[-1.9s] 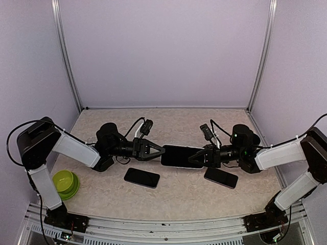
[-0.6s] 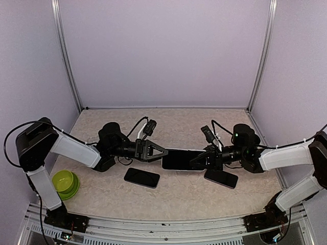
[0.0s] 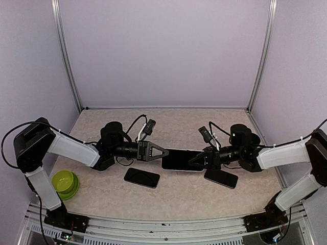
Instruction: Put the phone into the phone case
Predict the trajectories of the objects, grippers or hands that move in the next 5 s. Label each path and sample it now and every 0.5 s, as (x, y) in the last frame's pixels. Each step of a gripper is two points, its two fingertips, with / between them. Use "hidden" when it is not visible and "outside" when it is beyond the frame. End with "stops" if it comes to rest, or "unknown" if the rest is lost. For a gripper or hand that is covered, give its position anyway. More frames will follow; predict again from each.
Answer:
black phone in white case: (183, 160) (182, 157) (182, 155) (182, 153) (183, 152) (184, 147) (185, 144) (185, 144) (185, 145) (186, 146) (186, 150)
robot's left gripper: (168, 154)/(168, 154) (168, 155)/(169, 154) (169, 154)/(169, 153) (168, 155)/(169, 154) (168, 153)/(168, 153) (167, 156)/(168, 154) (164, 151)/(165, 150) (166, 149)/(166, 149) (166, 151)/(167, 151) (162, 150)/(164, 150) (159, 144)/(162, 145)
robot's right gripper: (189, 163)/(188, 162) (188, 160)/(188, 159) (188, 157)/(188, 156) (188, 155)/(188, 155) (189, 154)/(189, 154) (190, 149)/(190, 148) (190, 147)/(191, 147) (190, 147)/(190, 146) (191, 148)/(191, 148) (191, 149)/(192, 148) (191, 153)/(192, 152)

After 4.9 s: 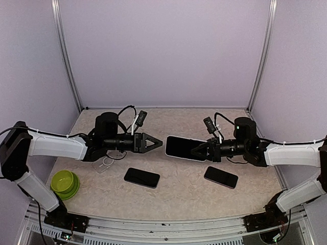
black phone in white case: (186, 149) (185, 153) (184, 153) (181, 152) (178, 150) (174, 145) (173, 145) (174, 152) stops
robot's left gripper: (158, 144)/(162, 144) (165, 146)/(168, 147) (170, 150)/(170, 151) (168, 151)/(168, 151) (161, 148)/(161, 147) (158, 146)/(158, 146) (156, 146)/(158, 145) (154, 140)/(155, 140) (157, 144)/(159, 144) (159, 148)/(160, 148) (158, 148)/(158, 148)
robot's right gripper: (191, 152)/(192, 151) (191, 155)/(191, 155) (190, 156)/(190, 156) (188, 157)/(188, 153) (187, 151)/(187, 149) (185, 146)/(185, 146) (186, 146)/(186, 146) (187, 151)/(187, 152) stops

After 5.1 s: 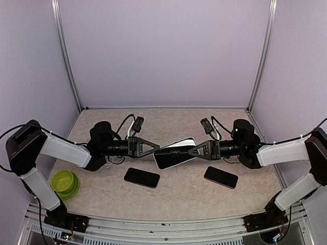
black phone in white case: (175, 154) (176, 153) (178, 152) (178, 152) (177, 153) (180, 152) (181, 154) (181, 158) (180, 162) (180, 166) (175, 156)
robot's left gripper: (158, 148)/(158, 148) (154, 148)/(154, 146) (156, 151)/(158, 149) (159, 152)/(160, 152) (158, 153)/(158, 152) (153, 150)/(151, 147) (155, 147)/(156, 144) (168, 152)/(170, 152) (172, 162)/(173, 163) (174, 166)/(174, 167) (170, 162)/(171, 163)
robot's right gripper: (189, 152)/(189, 152) (191, 151)/(191, 151) (191, 152)/(191, 152) (192, 151)/(191, 151) (192, 151)/(192, 151) (193, 152)/(193, 152) (194, 153)/(194, 153) (194, 158)/(193, 157) (192, 163)/(192, 162) (192, 163)/(192, 163) (193, 153)/(192, 150)

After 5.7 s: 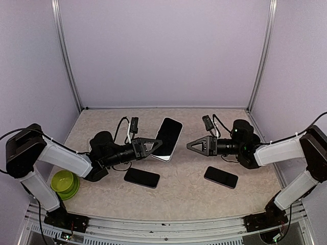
black phone in white case: (167, 139) (165, 137) (166, 139) (169, 137) (174, 131) (179, 126) (185, 120) (192, 121) (187, 121) (184, 122) (184, 124)
robot's left gripper: (161, 143)/(162, 142) (160, 143)/(160, 143) (161, 143)/(161, 143) (162, 144)/(162, 144) (162, 146)/(163, 144) (152, 148)/(154, 145) (136, 146)/(142, 144) (124, 149)/(132, 146) (123, 150)/(132, 147) (122, 153)/(131, 150) (123, 153)/(131, 150)
robot's right gripper: (187, 146)/(188, 147) (183, 138)/(182, 139) (175, 137)/(174, 138) (171, 139)/(171, 139) (171, 141)/(171, 141) (183, 132)/(183, 132) (189, 119)/(189, 120) (196, 120)/(196, 120) (190, 118)/(191, 118) (187, 120)/(188, 122) (187, 120)/(191, 124)

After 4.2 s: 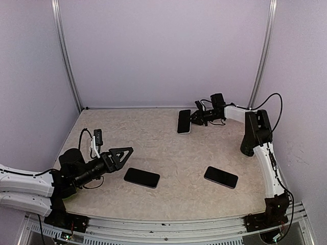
black phone in white case: (184, 121) (184, 123) (185, 125) (185, 125) (179, 124) (178, 124) (177, 123) (177, 123) (177, 122) (178, 120) (179, 118)
robot's left gripper: (123, 152)/(132, 149) (123, 153)/(131, 149) (123, 154)/(131, 150) (123, 153)/(131, 150) (121, 154)/(129, 149) (120, 155)/(128, 150) (116, 155)/(123, 150) (116, 158)/(123, 153) stops
robot's right gripper: (188, 120)/(189, 121) (187, 119)/(189, 122) (189, 120)/(193, 124) (188, 123)/(195, 127) (180, 123)/(187, 126) (182, 120)/(190, 124) (177, 116)/(185, 120) (176, 127)/(188, 126) (177, 134)/(191, 129) (178, 129)/(192, 125) (181, 128)/(195, 125)

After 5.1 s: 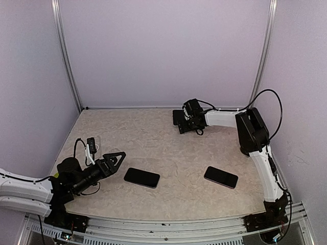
clear phone case with ring: (108, 160) (108, 160) (108, 160) (108, 160) (108, 160) (108, 160) (108, 160) (108, 160) (108, 162) (111, 166) (130, 156)
robot's left gripper: (116, 158)/(124, 153) (106, 151)/(116, 144) (89, 152)/(98, 141) (89, 151)/(106, 141) (93, 160)/(109, 151) (104, 158)/(119, 151) (110, 153)/(123, 150) (115, 156)/(125, 156) (118, 158)/(124, 159) (124, 157)/(125, 157) (145, 145)/(146, 145)
robot's right gripper: (181, 129)/(195, 125) (188, 145)/(204, 139) (182, 149)/(198, 140) (172, 163)/(185, 149) (166, 159)/(181, 146) (176, 162)/(192, 150) (180, 165)/(196, 153) (181, 166)/(197, 155) (182, 167)/(198, 156) (182, 167)/(198, 156) (188, 157)/(207, 149)

